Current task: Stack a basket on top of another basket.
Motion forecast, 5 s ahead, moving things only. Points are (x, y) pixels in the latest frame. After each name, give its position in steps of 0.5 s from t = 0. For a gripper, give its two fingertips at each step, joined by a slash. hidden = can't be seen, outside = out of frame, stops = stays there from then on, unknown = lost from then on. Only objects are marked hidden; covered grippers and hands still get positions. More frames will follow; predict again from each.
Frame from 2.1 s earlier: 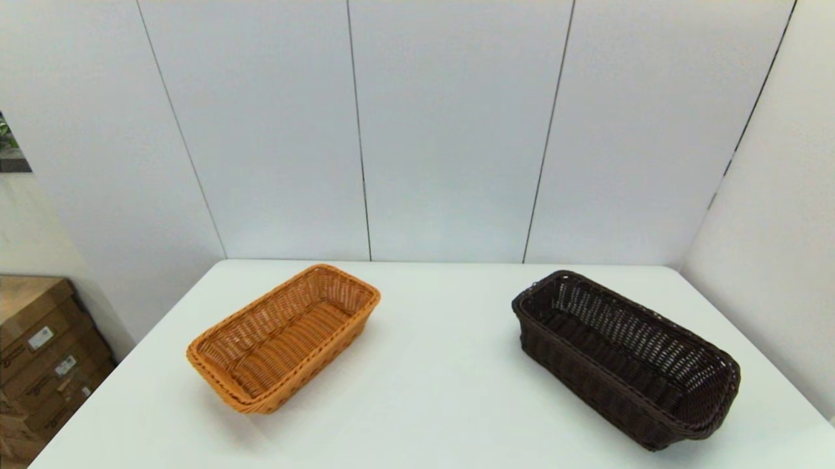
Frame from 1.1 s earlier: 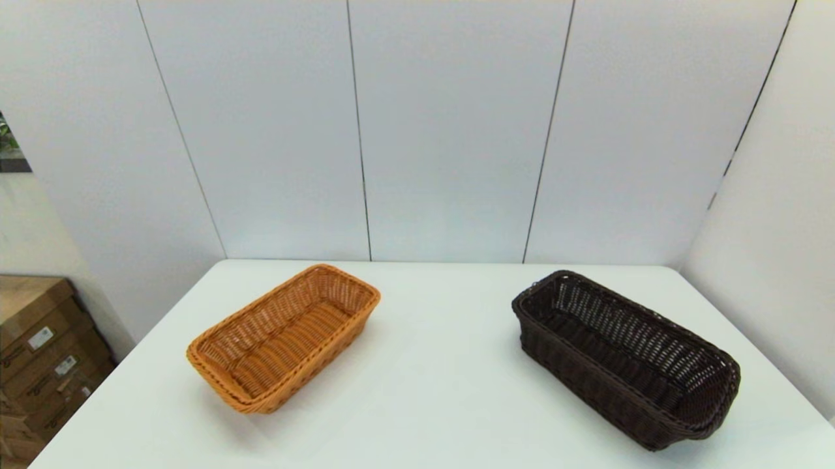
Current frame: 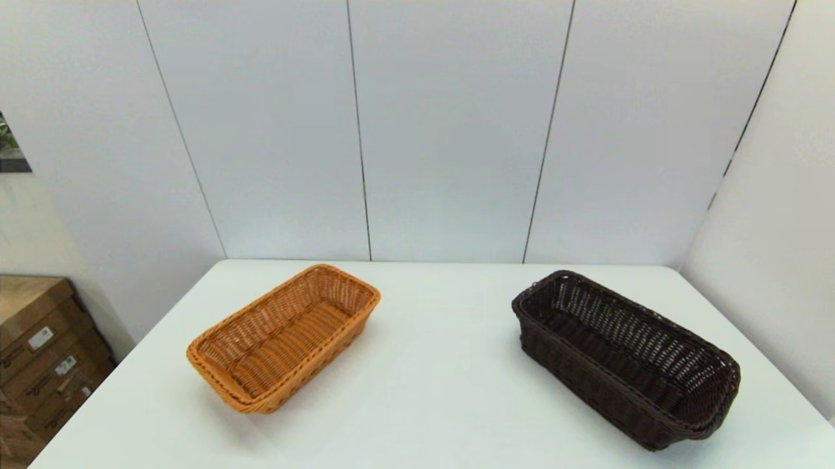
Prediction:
robot's left gripper: outside outside outside outside outside/(85, 423) (20, 451)/(120, 434) (45, 437)/(144, 396) (125, 391)/(201, 345) (169, 389)/(233, 348) (194, 397)/(252, 356) (205, 406)/(262, 365)

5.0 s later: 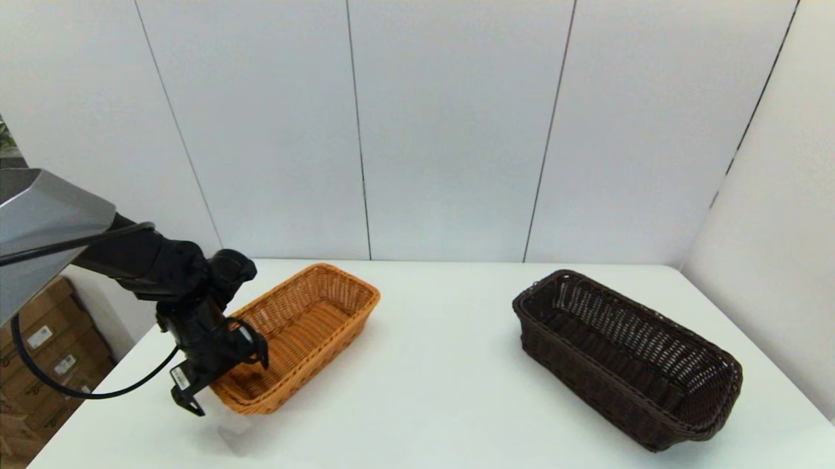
orange wicker basket: (284, 339) (287, 337) (293, 334) (296, 334) (304, 331) (311, 314) (338, 330) (365, 349) (393, 367) (409, 374) (425, 380)
robot's left gripper: (205, 406)/(262, 365) (208, 412)/(265, 371) (226, 400)/(252, 381) (231, 392)/(246, 382) (232, 361)/(240, 355) (233, 336)/(242, 331) (255, 342)/(263, 337) (277, 355)/(284, 352) (315, 358)/(322, 356) (332, 363)/(339, 361) (343, 371)/(350, 370)

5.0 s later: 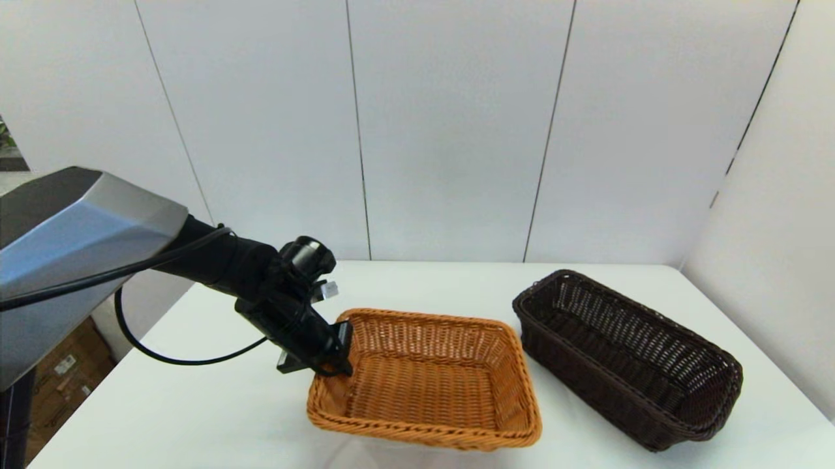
robot's left gripper: (343, 371)/(350, 370) (349, 371)/(357, 370) (350, 371)/(357, 369) (348, 371)/(356, 368) (348, 371)/(355, 368) (351, 367)/(358, 365) (352, 371)/(359, 369) (352, 373)/(359, 371) (352, 373)/(359, 371) (338, 375)/(370, 366) (334, 351)/(377, 338)

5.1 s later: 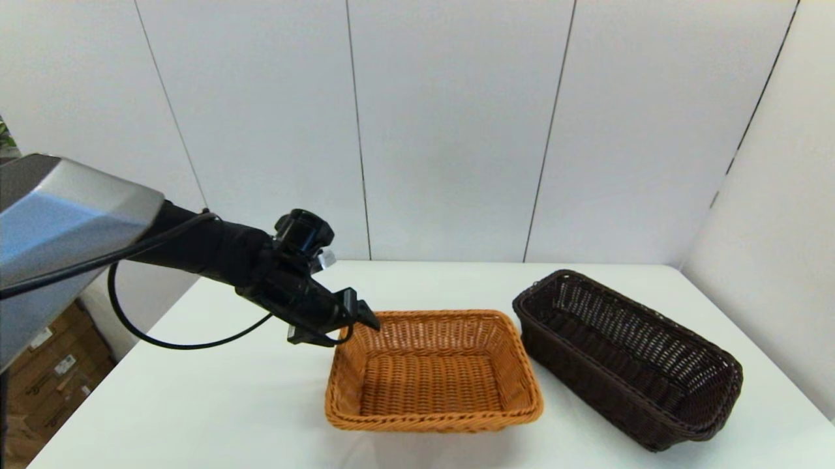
robot's left gripper: (332, 338)/(376, 323) (302, 280)/(353, 261) (188, 265)/(249, 267) (22, 348)/(97, 391) outside outside outside outside stops

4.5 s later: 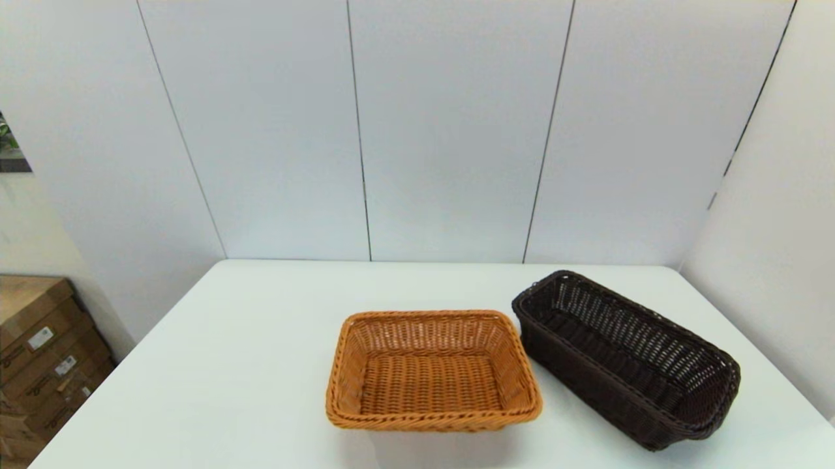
robot's right gripper: outside outside outside outside outside (834, 437)/outside (767, 352)/outside (707, 321)/(777, 302) (673, 320)/(759, 334) (668, 340)/(759, 368) (668, 358)/(753, 393)

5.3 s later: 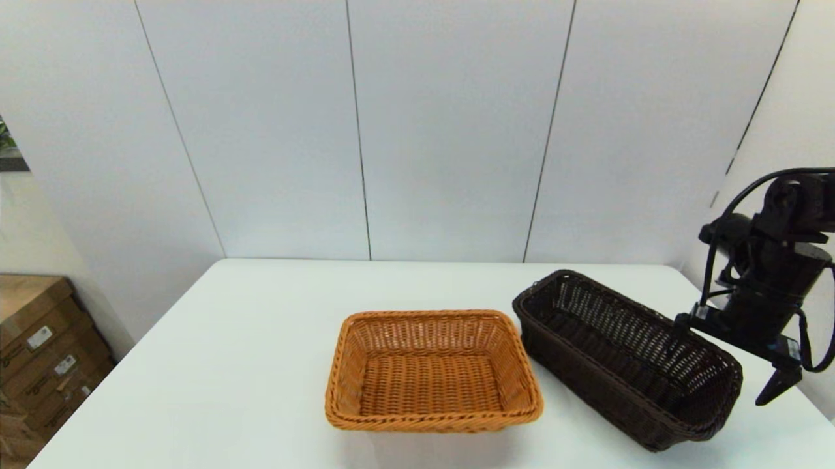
dark brown wicker basket: (625, 358) (625, 358) (625, 358) (625, 358) (625, 358) (624, 358) (617, 353) (612, 346) (610, 328) (613, 303) (624, 273)
robot's right gripper: (668, 356)/(750, 397) (674, 371)/(756, 409) (668, 374)/(747, 411) (654, 374)/(730, 413) (648, 385)/(723, 426) (648, 387)/(723, 428) (667, 397)/(701, 416) (678, 393)/(691, 401) (674, 354)/(686, 361) (682, 319)/(692, 325) (696, 296)/(705, 302)

